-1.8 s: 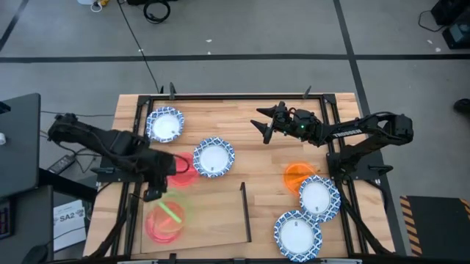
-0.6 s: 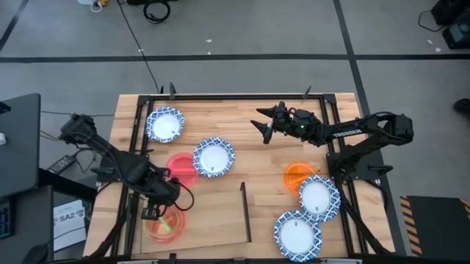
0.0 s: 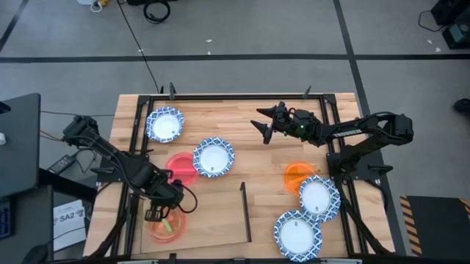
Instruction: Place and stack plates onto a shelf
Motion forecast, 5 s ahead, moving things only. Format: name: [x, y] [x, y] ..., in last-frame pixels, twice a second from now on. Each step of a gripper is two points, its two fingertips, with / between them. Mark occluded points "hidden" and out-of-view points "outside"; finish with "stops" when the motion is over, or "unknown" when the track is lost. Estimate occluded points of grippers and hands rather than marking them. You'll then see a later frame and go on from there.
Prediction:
robot's left gripper: [165, 202]/[165, 202] [166, 203]/[166, 203] [166, 201]/[165, 205] [171, 194]/[170, 200] [181, 175]/[181, 184] [198, 147]/[198, 156] [206, 125]/[209, 132] [209, 131]/[211, 138] [209, 136]/[211, 143] [208, 139]/[210, 145] [209, 140]/[210, 143]

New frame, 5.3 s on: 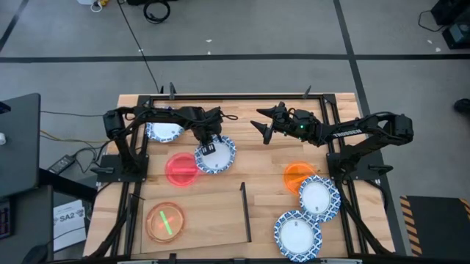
blue patterned paper plate: [215, 154] [215, 153] [207, 157] [209, 164] [206, 199] [210, 213] [211, 217] [213, 220] stops
robot's left gripper: [209, 141]/[209, 142] [208, 142]/[208, 142] [202, 141]/[202, 142] [202, 151]/[202, 151] [202, 181]/[202, 181] [204, 194]/[204, 194] [206, 200]/[206, 201] [208, 201]/[208, 202] [208, 200]/[209, 201] [208, 198]/[209, 203] [207, 196]/[209, 204]

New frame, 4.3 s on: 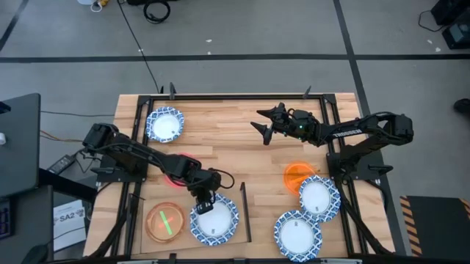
robot's left gripper: [208, 199]/[209, 202] [208, 197]/[210, 204] [205, 191]/[207, 199] [198, 169]/[199, 177] [197, 152]/[198, 159] [196, 139]/[197, 147] [188, 123]/[192, 129] [178, 110]/[184, 114] [179, 115]/[185, 119] [179, 119]/[186, 123] [180, 124]/[186, 128]

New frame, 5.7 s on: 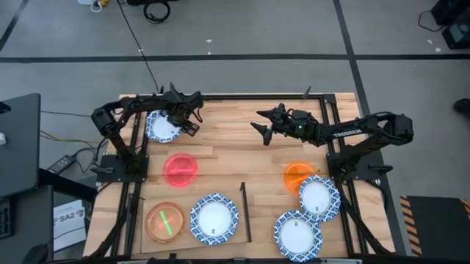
blue patterned paper plate: [164, 125] [164, 124] [167, 121] [175, 120] [187, 131] [198, 153] [205, 176] [208, 187] [210, 199] [211, 209] [213, 213]
robot's left gripper: [177, 125]/[183, 129] [179, 126]/[183, 129] [181, 127]/[181, 128] [186, 128]/[186, 128] [194, 141]/[194, 141] [196, 168]/[196, 168] [198, 193]/[198, 193] [197, 202]/[196, 202] [196, 217]/[196, 218] [198, 225]/[198, 226] [196, 227]/[196, 228]

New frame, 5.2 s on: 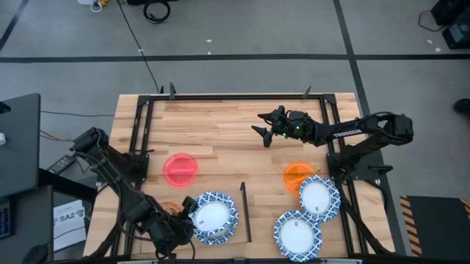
robot's left gripper: [196, 227]/[195, 228] [195, 226]/[194, 228] [200, 222]/[196, 230] [203, 225]/[197, 236] [203, 222]/[197, 233] [199, 199]/[195, 210] [190, 169]/[187, 181] [190, 152]/[188, 163] [195, 141]/[194, 151] [195, 131]/[196, 141] [195, 130]/[196, 140]
robot's right gripper: [251, 126]/[257, 116] [251, 126]/[257, 116] [251, 126]/[257, 116] [251, 126]/[257, 116] [251, 126]/[257, 116] [251, 132]/[254, 121] [262, 134]/[261, 121] [275, 144]/[272, 131] [287, 147]/[286, 135] [298, 153]/[298, 142] [298, 170]/[298, 158]

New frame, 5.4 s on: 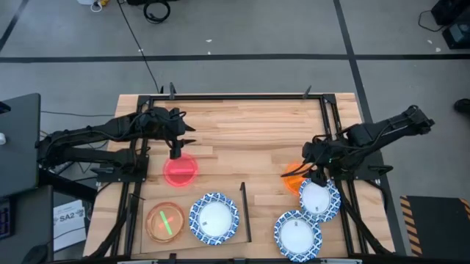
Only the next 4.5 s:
blue patterned paper plate: [319, 199] [319, 199] [319, 199] [319, 199] [319, 199] [319, 200] [318, 196] [315, 187] [311, 175] [311, 169]
robot's right gripper: [303, 177]/[304, 164] [305, 179]/[305, 165] [308, 184]/[306, 172] [309, 186]/[307, 176] [309, 185]/[307, 179] [310, 183]/[309, 181] [314, 181]/[313, 179] [310, 173]/[310, 172] [309, 161]/[309, 161] [307, 150]/[307, 150]

